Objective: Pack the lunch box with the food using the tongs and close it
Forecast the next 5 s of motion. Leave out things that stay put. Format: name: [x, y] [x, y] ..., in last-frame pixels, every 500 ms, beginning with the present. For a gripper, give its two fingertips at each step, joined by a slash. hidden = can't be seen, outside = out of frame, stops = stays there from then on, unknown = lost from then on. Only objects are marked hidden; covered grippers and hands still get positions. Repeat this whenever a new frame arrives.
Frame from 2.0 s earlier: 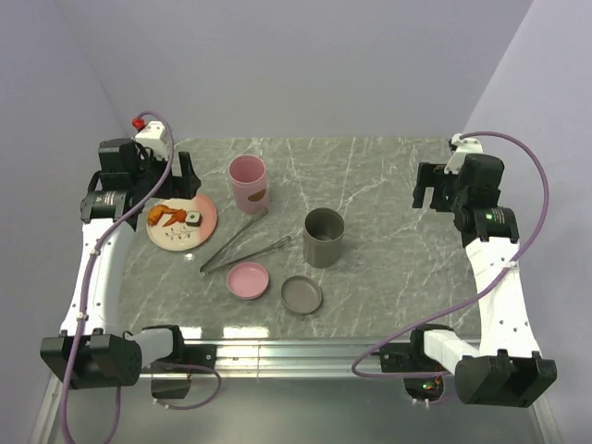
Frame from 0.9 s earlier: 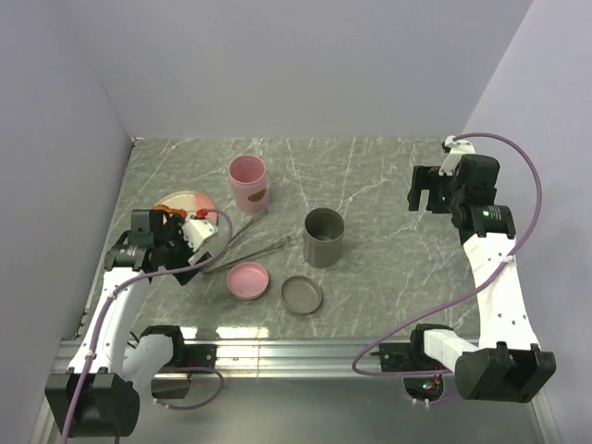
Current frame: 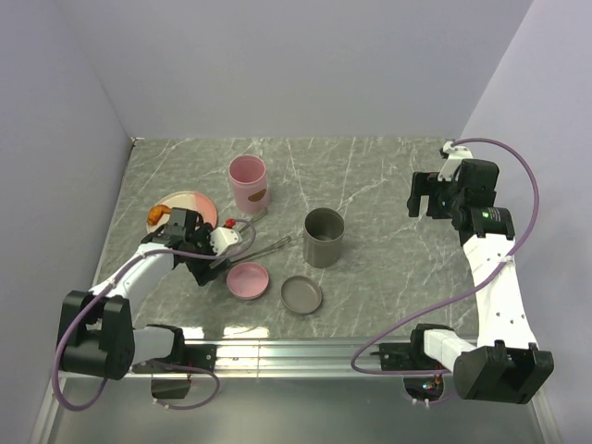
metal tongs: [243, 243] [243, 243] [246, 241] [245, 241] [247, 232] [249, 222] [256, 218] [254, 218] [256, 220] stops
robot's left gripper: [204, 253]/[216, 277] [217, 248]/[228, 270] [229, 238]/[240, 259] [229, 244]/[239, 261] [231, 231]/[242, 248] [234, 224]/[244, 238] [241, 221]/[250, 233] [246, 222]/[253, 235] [248, 224]/[255, 236] [249, 229]/[255, 241] [248, 230]/[254, 241]
robot's right gripper: [409, 203]/[443, 202] [410, 204]/[443, 203] [409, 205]/[443, 204] [409, 205]/[443, 204] [409, 205]/[442, 204] [394, 200]/[424, 188] [333, 228]/[348, 185] [273, 251]/[271, 212] [266, 239]/[263, 210] [265, 234]/[263, 217] [264, 232]/[263, 223]

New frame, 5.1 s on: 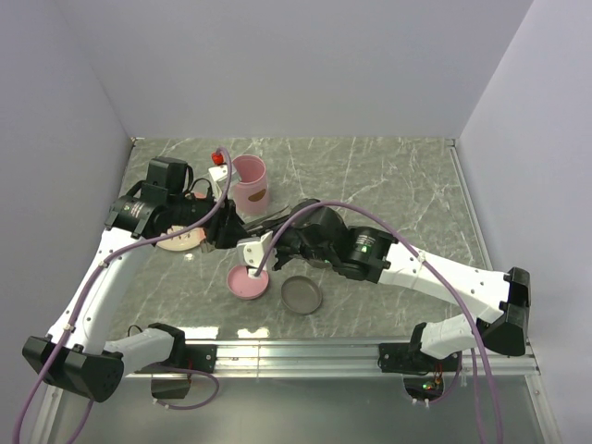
metal tongs: [255, 225] [254, 224] [240, 217] [218, 208] [191, 212] [169, 218] [172, 223] [176, 228] [178, 231] [178, 221] [180, 192]
sushi roll piece: hidden hidden hidden hidden hidden [193, 218] [193, 218] [193, 218] [193, 218] [196, 207] [204, 174]
robot's left gripper: [249, 230]/[254, 241] [250, 233]/[255, 242] [233, 222]/[241, 231] [204, 215]/[213, 223] [168, 215]/[182, 221] [152, 226]/[169, 230] [156, 236]/[172, 240] [165, 238]/[180, 241] [168, 235]/[181, 238] [169, 233]/[180, 236] [170, 200]/[181, 204]
robot's right gripper: [265, 232]/[263, 222] [267, 235]/[264, 208] [289, 237]/[297, 197] [329, 194]/[354, 165] [337, 199]/[362, 174] [337, 201]/[361, 177] [338, 197]/[363, 176] [338, 197]/[363, 176] stops

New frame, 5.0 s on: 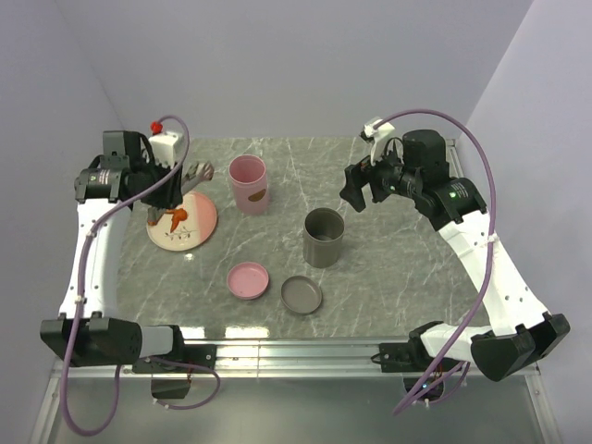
metal tongs: [180, 191] [203, 180] [221, 176] [205, 164] [150, 191] [121, 218] [127, 226] stops
sushi roll piece: [204, 172] [228, 164] [248, 166] hidden hidden hidden hidden hidden hidden hidden hidden
robot's left gripper: [171, 196]/[182, 200] [200, 181]/[210, 186] [208, 183]/[219, 188] [196, 170]/[212, 177] [129, 200]/[148, 203] [117, 223]/[135, 224] [114, 232]/[131, 234] [116, 234]/[132, 236] [122, 232]/[136, 234] [126, 231]/[135, 233] [124, 228]/[133, 230]

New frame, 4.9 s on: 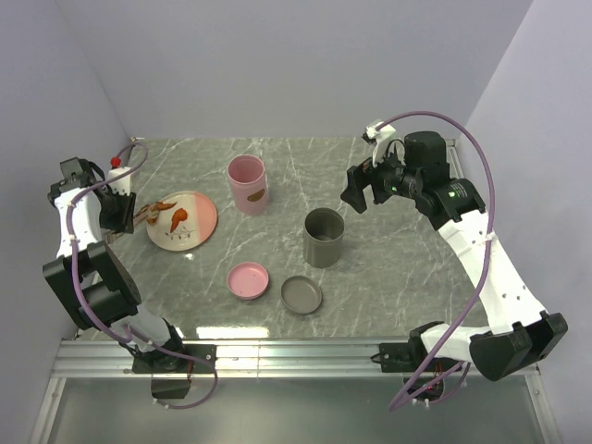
metal tongs: [130, 223] [130, 223] [130, 219] [130, 214] [130, 195] [157, 170] [224, 191] [263, 208] [275, 213] [284, 214] [286, 212]
golden chicken wing: [159, 210] [159, 210] [158, 208] [158, 204] [160, 178] [198, 147] [269, 180] [304, 208] [312, 216] [320, 217] [320, 227]
robot's left gripper: [124, 229]/[133, 230] [124, 228]/[133, 230] [121, 224]/[131, 226] [121, 221]/[129, 223] [123, 211]/[132, 213] [157, 175]/[165, 180] [223, 192]/[228, 200] [249, 209]/[253, 218] [264, 212]/[267, 221] [273, 212]/[275, 222] [273, 210]/[277, 224]
robot's right gripper: [342, 195]/[367, 176] [342, 195]/[367, 176] [342, 195]/[367, 176] [343, 195]/[368, 176] [345, 194]/[370, 175] [354, 190]/[381, 173] [366, 185]/[394, 172] [370, 184]/[399, 172] stops

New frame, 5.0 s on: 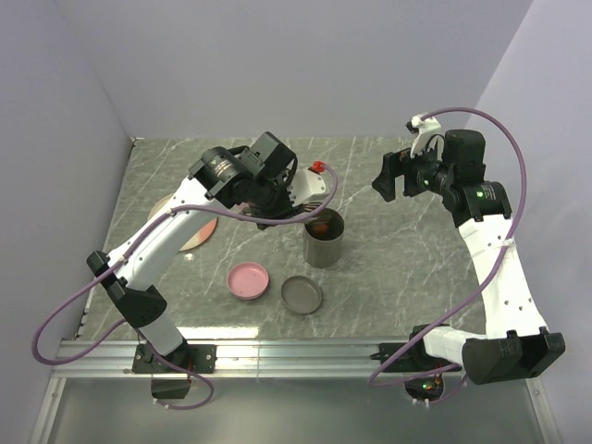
metal tongs: [286, 212] [243, 170] [162, 185] [152, 207] [151, 215] [152, 221] [151, 221] [148, 215] [152, 193] [219, 183] [274, 192]
orange chicken drumstick: hidden [179, 218] [179, 218] [179, 218] [179, 218] [179, 218] [179, 217] [178, 213] [184, 190] [258, 180] [315, 194]
robot's left gripper: [273, 210]/[278, 224] [230, 170]/[242, 181] [145, 195]/[162, 200] [133, 212]/[146, 218] [131, 215]/[142, 223] [136, 224]/[146, 232] [138, 225]/[144, 230] [136, 218]/[142, 223] [137, 196]/[144, 201] [206, 178]/[211, 185] [271, 195]/[274, 204]

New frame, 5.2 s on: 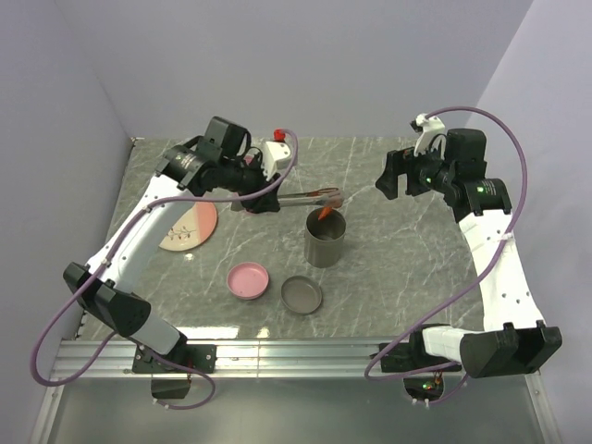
metal tongs: [289, 200] [289, 208] [292, 210] [271, 191] [211, 176] [152, 196] [157, 218] [167, 226] [174, 229] [178, 231] [180, 232]
orange chicken drumstick: [329, 204] [326, 214] [327, 222] [325, 237] stops
robot's left gripper: [277, 200]/[280, 209] [277, 207]/[281, 216] [278, 210]/[282, 219] [277, 205]/[282, 217] [188, 171]/[199, 177] [143, 211]/[154, 210] [148, 230]/[160, 229] [157, 241]/[170, 242] [161, 242]/[177, 244] [162, 243]/[182, 246] [160, 242]/[185, 246]

